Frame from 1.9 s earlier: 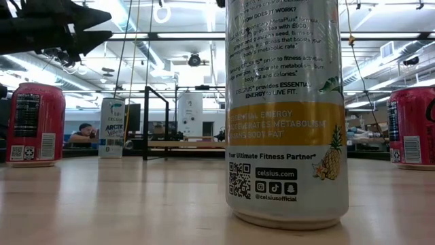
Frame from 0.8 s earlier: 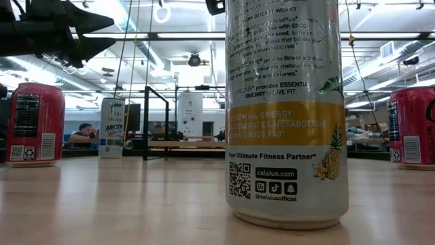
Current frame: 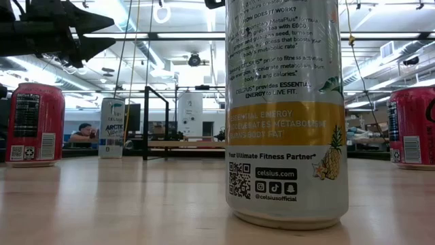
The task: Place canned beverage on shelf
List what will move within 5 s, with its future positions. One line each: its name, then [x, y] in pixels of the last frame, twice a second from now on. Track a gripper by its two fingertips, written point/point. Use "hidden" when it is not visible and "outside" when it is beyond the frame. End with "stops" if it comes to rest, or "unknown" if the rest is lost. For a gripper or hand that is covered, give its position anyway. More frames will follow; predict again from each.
white Celsius can with yellow band: [285, 103] [285, 103] [285, 103] [285, 104] [285, 104] [285, 104] [285, 104] [283, 103] [219, 63] [192, 43] [222, 65]
robot's left gripper: [115, 40]/[113, 22] [116, 45]/[115, 28] [118, 53]/[116, 34] [118, 55]/[117, 36] [119, 56]/[117, 37] [119, 57]/[117, 38] stops
robot's right gripper: outside outside outside outside outside outside outside outside outside [192, 6]/[189, 16] [219, 35]/[222, 43]

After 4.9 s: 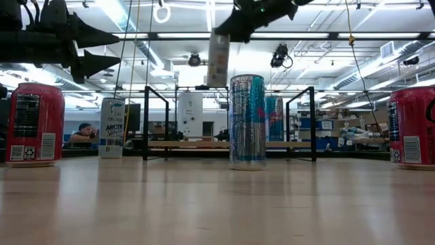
white Celsius can with yellow band: [218, 59] [237, 91] [237, 105] hidden hidden hidden hidden hidden hidden hidden hidden
robot's right gripper: [214, 30]/[217, 38] [230, 65]/[233, 73] [230, 82]/[233, 89] [233, 89]/[237, 95] [237, 88]/[241, 94] [239, 90]/[244, 96] [241, 92]/[246, 98] [240, 91]/[245, 97] [236, 85]/[241, 93] [235, 43]/[238, 61] outside

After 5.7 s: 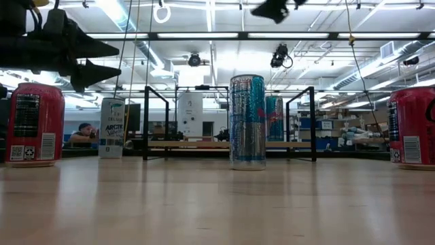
red Coca-Cola can: [417, 128] [417, 128] [417, 128] [417, 128] [417, 128] [417, 128] [417, 128] [417, 128] [407, 128] [361, 116] [278, 87]
robot's left gripper: [120, 71]/[118, 53] [120, 64]/[118, 45] [120, 64]/[118, 45] [120, 64]/[118, 45] [120, 63]/[118, 44] [120, 63]/[118, 44] [120, 63]/[118, 44] [120, 63]/[118, 44] [120, 63]/[118, 44] [120, 63]/[118, 44] [120, 54]/[116, 34]
robot's right gripper: outside/[251, 11] [334, 24]/[321, 46] [374, 43]/[361, 62] [403, 61]/[385, 83] [422, 76]/[399, 97] [422, 78]/[401, 96] [426, 78]/[402, 95] outside/[407, 112] [426, 108]/[408, 118] [375, 92]/[371, 107] [278, 69]/[285, 81]

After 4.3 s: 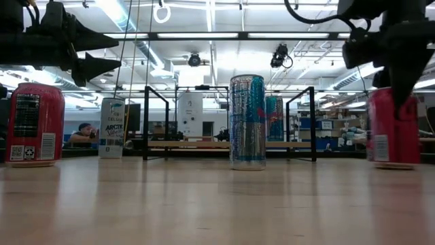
red Coca-Cola can: [394, 128] [311, 99] [243, 81] [214, 93] [219, 107] [218, 112] [216, 112] [216, 114] stops
robot's left gripper: [120, 63]/[118, 44] [120, 58]/[117, 38] [120, 55]/[116, 35] [120, 57]/[117, 38] [118, 61]/[120, 45] stops
robot's right gripper: [399, 106]/[392, 117] [318, 75]/[321, 89] [237, 66]/[247, 75] [212, 78]/[224, 85] [218, 93]/[230, 99] [213, 96]/[225, 101] [212, 98]/[224, 103] [212, 101]/[224, 106] [212, 103]/[224, 108] [210, 102]/[222, 108] [202, 95]/[213, 101]

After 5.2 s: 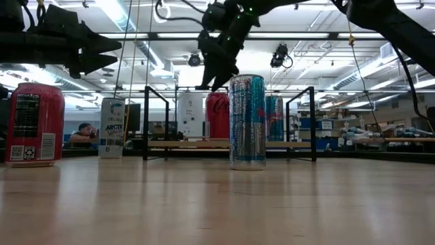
robot's right gripper: [202, 85]/[211, 91] [213, 83]/[212, 87] [218, 93]/[217, 97] [216, 94]/[215, 97] [220, 94]/[219, 96] [218, 98]/[218, 101] [211, 98]/[218, 100] [209, 97]/[221, 99] [209, 101]/[222, 103] [208, 102]/[220, 103] [205, 101]/[218, 103]

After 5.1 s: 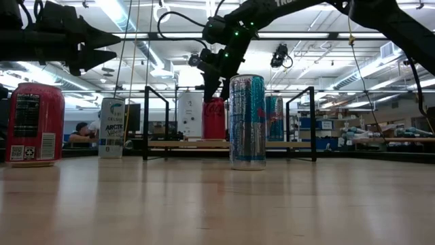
robot's right gripper: [205, 101]/[219, 103] [206, 97]/[215, 98] [207, 96]/[213, 100] [201, 85]/[206, 89] [205, 94]/[210, 98] [208, 102]/[212, 104] [207, 102]/[216, 104] [205, 101]/[217, 103] [205, 101]/[217, 103] [205, 101]/[219, 104] [203, 96]/[218, 100]

